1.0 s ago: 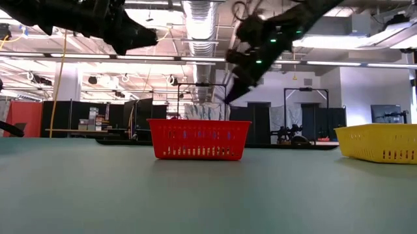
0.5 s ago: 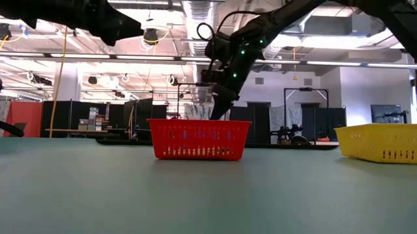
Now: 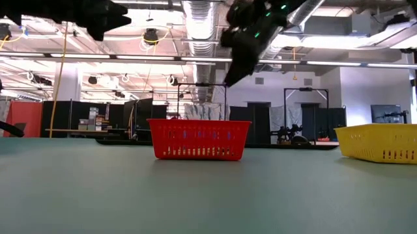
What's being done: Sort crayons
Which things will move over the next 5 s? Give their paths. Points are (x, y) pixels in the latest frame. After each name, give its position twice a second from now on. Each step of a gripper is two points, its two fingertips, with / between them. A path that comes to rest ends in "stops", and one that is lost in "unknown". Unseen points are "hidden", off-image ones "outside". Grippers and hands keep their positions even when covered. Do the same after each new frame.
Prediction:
robot's left gripper: (132, 20)/(129, 12) (119, 30)/(116, 21) (116, 50)/(115, 42) (116, 51)/(116, 43) (117, 70)/(117, 63) (115, 79)/(116, 74) stops
robot's right gripper: (224, 86)/(225, 88) (260, 47)/(258, 52) (287, 64)/(285, 69) (310, 72)/(307, 77) (314, 75)/(313, 80) (315, 85)/(314, 89) (317, 92)/(316, 96) stops

